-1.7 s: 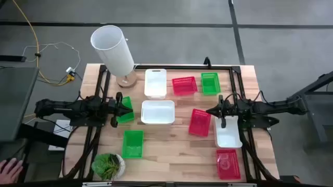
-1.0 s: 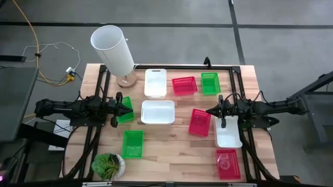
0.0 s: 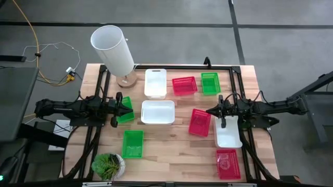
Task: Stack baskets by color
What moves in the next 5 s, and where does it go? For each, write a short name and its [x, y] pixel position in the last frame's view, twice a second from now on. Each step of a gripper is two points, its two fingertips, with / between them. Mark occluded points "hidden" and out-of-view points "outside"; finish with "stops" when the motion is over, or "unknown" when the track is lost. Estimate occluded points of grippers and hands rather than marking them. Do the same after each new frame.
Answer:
robot's left gripper: [133, 111]/[133, 111] [133, 111]/[133, 111] [129, 106]/[129, 106] [127, 94]/[127, 94] [134, 95]/[134, 95] [133, 98]/[133, 98] [133, 97]/[133, 97] [135, 98]/[135, 98] [123, 109]/[127, 111] [112, 116]/[117, 117] [112, 118]/[118, 119]
robot's right gripper: [206, 112]/[206, 112] [206, 112]/[206, 112] [206, 112]/[206, 112] [206, 112]/[206, 112] [207, 110]/[207, 110] [234, 82]/[234, 82] [204, 85]/[204, 85] [203, 87]/[203, 87] stops

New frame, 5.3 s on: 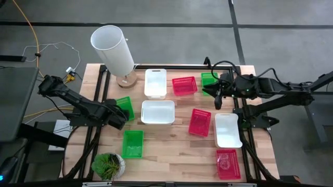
green plastic basket: [124, 110] [124, 110] [123, 110] [126, 108] [128, 116] [131, 127] [134, 139] [136, 140] [135, 141] [133, 140] [135, 136]
robot's left gripper: [114, 114]/[120, 115] [114, 118]/[119, 118] [115, 119]/[119, 119] [118, 114]/[118, 114] [121, 111]/[121, 111] [121, 140]/[121, 140] [122, 148]/[122, 148] [125, 144]/[125, 144] [123, 147]/[123, 147] [120, 145]/[120, 145] [125, 139]/[125, 139]

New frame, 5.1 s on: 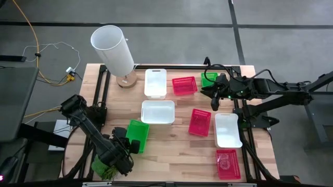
robot's left gripper: [125, 139]/[125, 139] [125, 140]/[128, 141] [132, 126]/[137, 129] [154, 98]/[156, 103] [156, 92]/[156, 97] [148, 98]/[147, 102] stops
robot's right gripper: [201, 91]/[201, 89] [201, 91]/[201, 89] [201, 91]/[201, 89] [200, 94]/[201, 92] [199, 92]/[199, 89] [194, 92]/[195, 90] [196, 92]/[197, 90] [196, 90]/[197, 88] [207, 77]/[210, 76] [215, 86]/[222, 85] [217, 86]/[223, 86]

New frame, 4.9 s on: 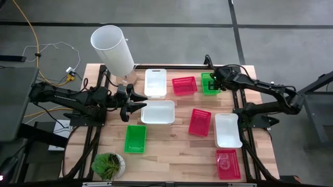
green plastic basket: [210, 84] [210, 84] [211, 80] [209, 76] [197, 89] [182, 106] [176, 112] [174, 112] [173, 113] [165, 118] [152, 127]
robot's left gripper: [148, 99]/[147, 104] [148, 99]/[147, 104] [148, 99]/[147, 104] [148, 99]/[147, 104] [148, 99]/[147, 104] [149, 100]/[149, 104] [159, 108]/[161, 111] [160, 111]/[163, 113] [161, 111]/[161, 112] [160, 111]/[160, 111] [142, 108]/[142, 108]
robot's right gripper: [216, 86]/[222, 86] [217, 86]/[222, 86] [218, 86]/[219, 86] [218, 74]/[218, 74] [208, 87]/[208, 87] [191, 106]/[191, 106] [184, 107]/[184, 107] [183, 108]/[183, 108] [182, 109]/[182, 109] [181, 106]/[185, 100] [198, 89]/[204, 82]

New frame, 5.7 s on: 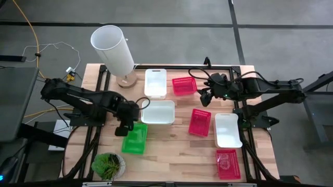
robot's left gripper: [132, 125]/[132, 125] [132, 128]/[132, 128] [133, 128]/[133, 128] [133, 129]/[133, 129] [132, 128]/[132, 128] [132, 128]/[132, 130] [136, 124]/[135, 130] [137, 130]/[137, 130] [138, 129]/[138, 129] [143, 122]/[143, 122] [140, 122]/[140, 122]

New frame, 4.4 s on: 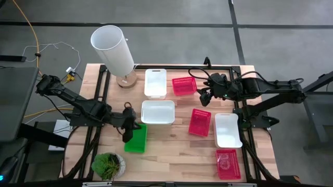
red plastic basket: [185, 86] [185, 86] [185, 86] [185, 86] [185, 86] [185, 86] [185, 86] [185, 86] [185, 86] [192, 80] [197, 74]
robot's left gripper: [142, 128]/[142, 128] [140, 122]/[140, 122] [141, 124]/[141, 124] [144, 119]/[144, 119] [149, 97]/[149, 97] [150, 92]/[150, 92] stops
robot's right gripper: [196, 90]/[203, 84] [196, 90]/[203, 84] [196, 89]/[203, 84] [196, 89]/[202, 83] [196, 95]/[200, 88] [199, 96]/[203, 88] [194, 77]/[201, 74] [192, 83]/[199, 80] [194, 82]/[196, 82] [195, 79]/[195, 79] [213, 71]/[213, 71]

